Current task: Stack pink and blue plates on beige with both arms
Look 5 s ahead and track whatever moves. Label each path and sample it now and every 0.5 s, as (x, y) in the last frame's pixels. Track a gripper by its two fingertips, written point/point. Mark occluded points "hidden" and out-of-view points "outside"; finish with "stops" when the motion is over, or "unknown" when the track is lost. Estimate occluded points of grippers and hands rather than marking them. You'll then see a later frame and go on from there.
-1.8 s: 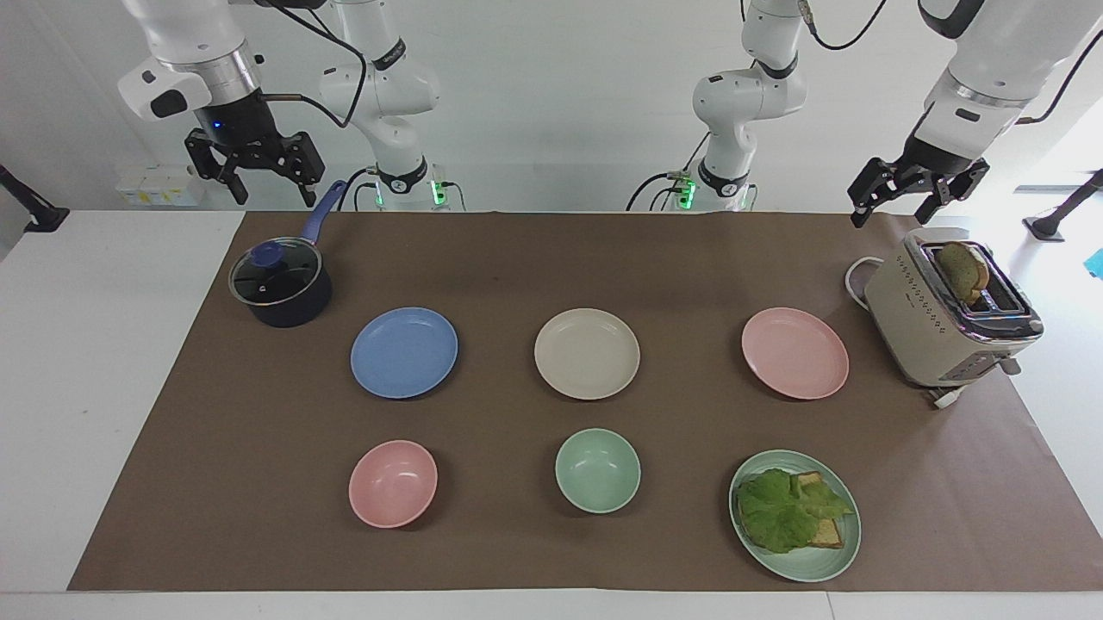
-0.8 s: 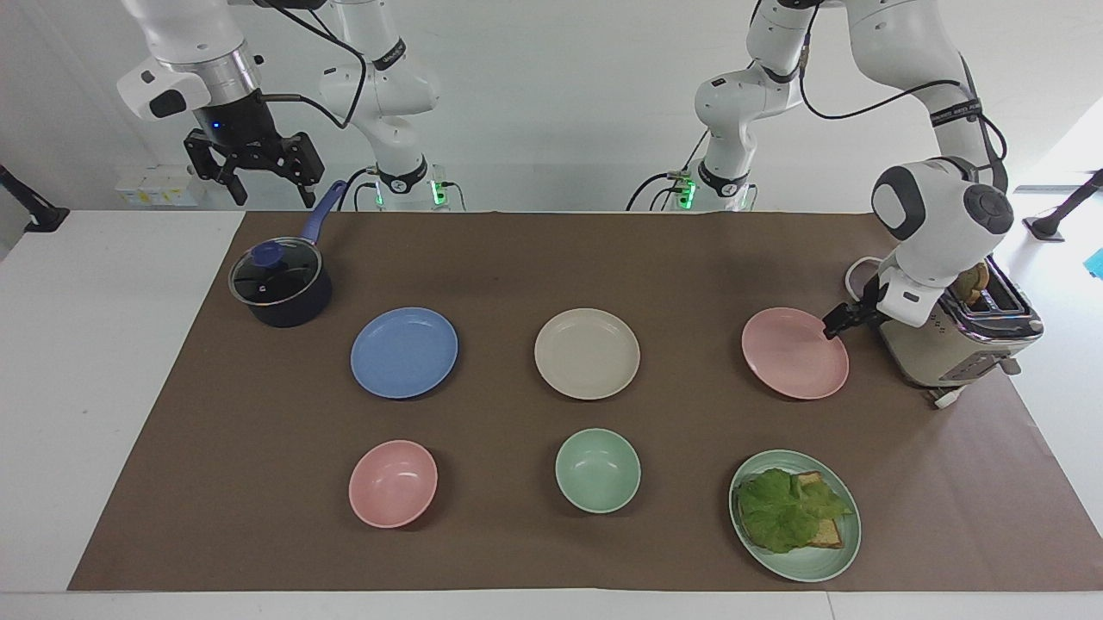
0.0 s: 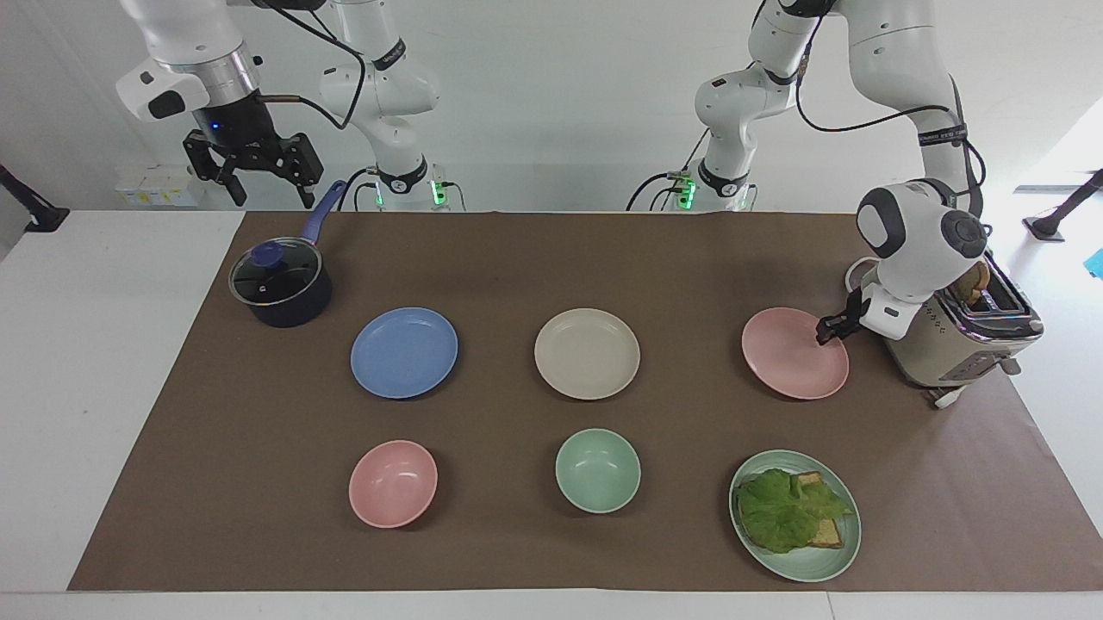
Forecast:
pink plate: (794, 353) (783, 333) (735, 332) (597, 331) (589, 339) (588, 342) (588, 347) stops
robot's left gripper: (831, 334)/(833, 333) (822, 311)/(823, 310) (701, 300)/(703, 300) (638, 315)/(640, 314) (633, 321)/(635, 320) (631, 324)/(633, 324) (627, 333)/(642, 329) (680, 326)/(721, 315) (826, 284)/(876, 275) (862, 247)/(920, 243) (861, 246)/(920, 243)
robot's right gripper: (244, 201)/(308, 204) (243, 201)/(307, 204) (242, 201)/(306, 204) (234, 202)/(297, 206) (236, 203)/(298, 207) (231, 203)/(293, 207) (235, 206)/(296, 210) (259, 254)/(316, 256) (299, 311)/(350, 313) (328, 332)/(372, 334) (341, 344)/(366, 343)

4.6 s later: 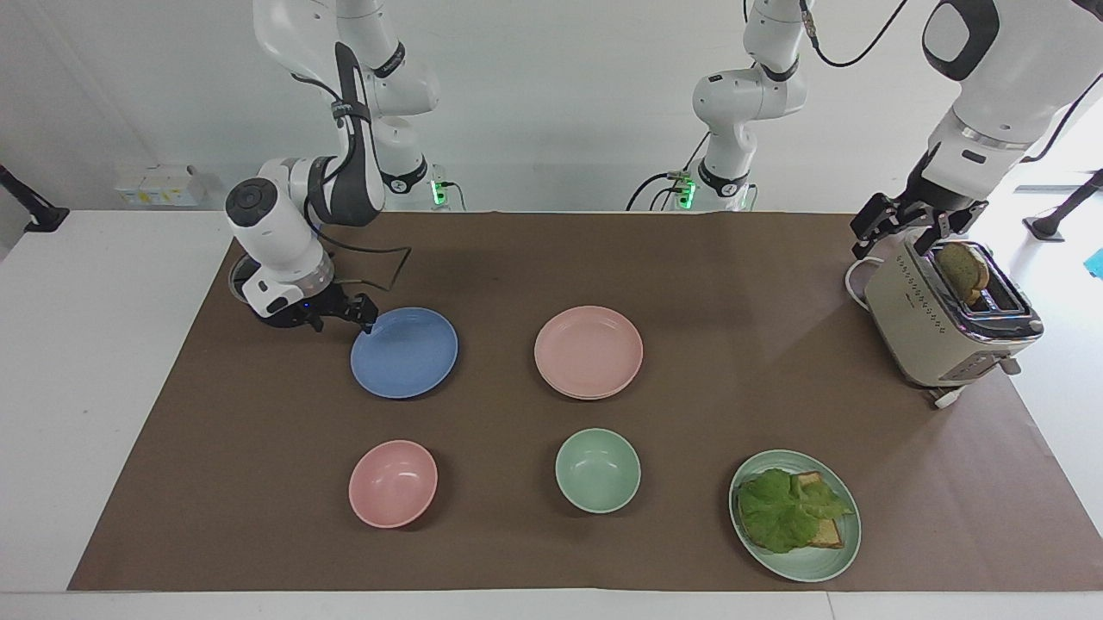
blue plate: (403, 351) (403, 351) (400, 338) (422, 321) (455, 306) (583, 322) (590, 329) (593, 338) (589, 350) stops
robot's right gripper: (329, 336)/(373, 337) (344, 344)/(364, 344) (349, 335)/(351, 335) (357, 307)/(360, 307) (463, 303)/(466, 303) (528, 317)/(530, 317) (545, 334)/(547, 334) (529, 340)/(553, 339) (450, 346)/(502, 346) (375, 298)/(433, 301) (287, 227)/(350, 232)

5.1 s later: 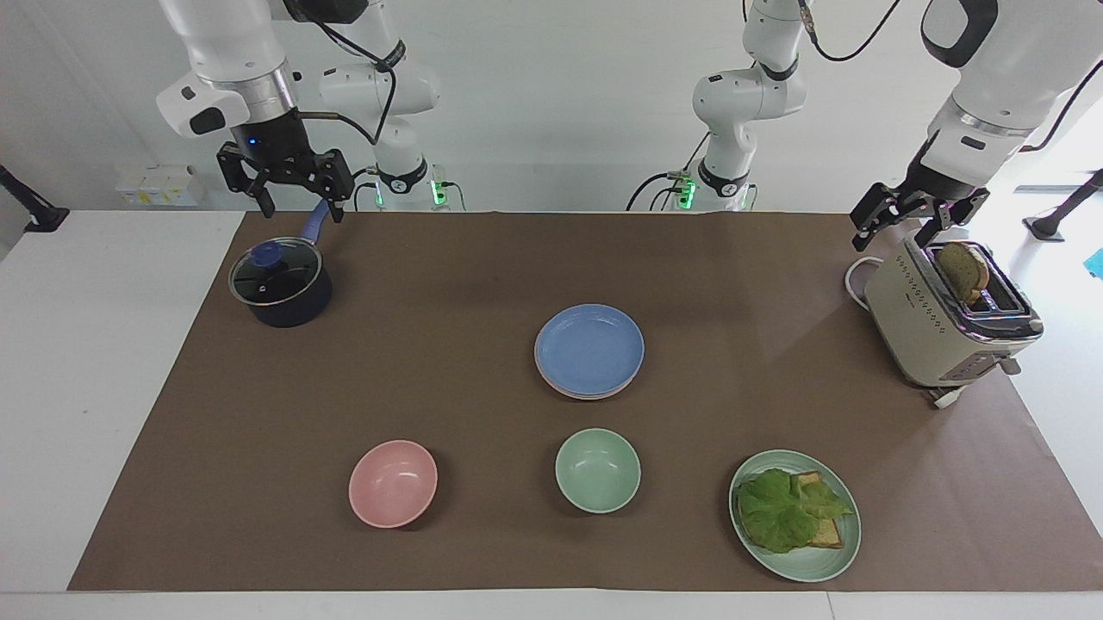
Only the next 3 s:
robot's right gripper: (275, 215)/(338, 220) (259, 198)/(323, 203) (249, 194)/(313, 197) stops

